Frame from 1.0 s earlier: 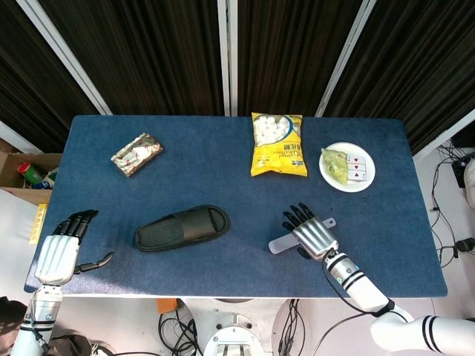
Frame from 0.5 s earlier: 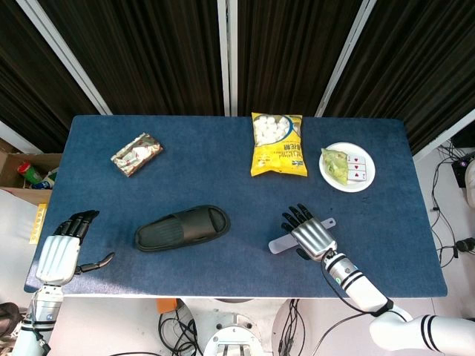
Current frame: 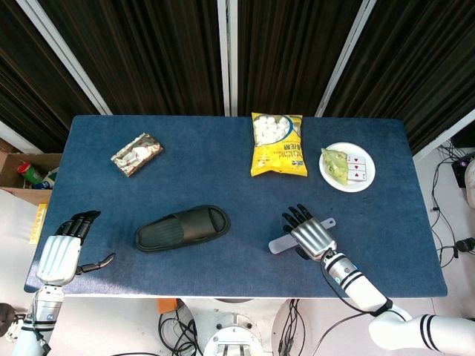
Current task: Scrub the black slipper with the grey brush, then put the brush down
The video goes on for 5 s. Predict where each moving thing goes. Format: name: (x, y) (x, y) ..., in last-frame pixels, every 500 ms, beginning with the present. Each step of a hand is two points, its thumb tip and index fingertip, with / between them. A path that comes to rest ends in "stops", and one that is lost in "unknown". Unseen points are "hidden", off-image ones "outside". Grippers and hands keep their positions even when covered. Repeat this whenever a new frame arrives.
grey brush: (301, 237) (301, 238) (299, 237) (298, 235) (292, 225) (262, 214) (233, 219) (221, 224) (219, 217) (218, 210) (221, 226)
left robot hand: (115, 254)/(101, 212) (114, 254)/(101, 213) (114, 254)/(101, 213) (115, 255)/(102, 213) (120, 256)/(112, 217) (133, 255)/(142, 227) (144, 253)/(160, 236) (147, 252)/(164, 240) stops
right robot hand: (295, 248)/(283, 227) (292, 247)/(283, 228) (290, 245)/(282, 228) (288, 243)/(280, 225) (280, 234)/(274, 215) (251, 224)/(244, 204) (222, 229)/(216, 206) (211, 233)/(204, 211) (208, 225)/(200, 204) (207, 219)/(199, 198) (210, 234)/(201, 213)

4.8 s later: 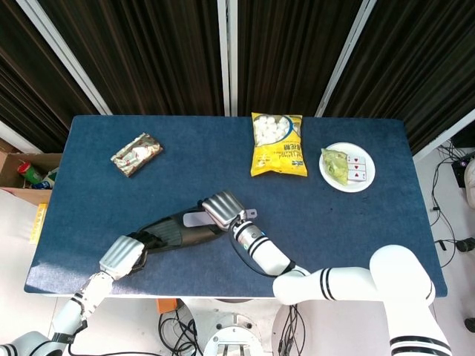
grey brush: (218, 217) (224, 238) (218, 220) (215, 199) (218, 226) (226, 242) (277, 218) (319, 233) (332, 242) (329, 244) (326, 241)
left robot hand: (146, 252)/(162, 242) (147, 252)/(163, 242) (147, 252)/(163, 242) (146, 252)/(162, 242) (148, 252)/(164, 242) (150, 250)/(165, 240) (145, 242)/(153, 222) (127, 235)/(112, 195) (121, 235)/(102, 186) (125, 238)/(111, 189) (126, 240)/(115, 191)
right robot hand: (207, 225)/(199, 205) (215, 247)/(203, 225) (206, 228)/(197, 208) (203, 205)/(194, 186) (208, 234)/(194, 215) (216, 251)/(203, 231) (265, 226)/(257, 205) (306, 239)/(299, 217) (319, 248)/(312, 226) (316, 251)/(308, 229) (315, 248)/(306, 228)

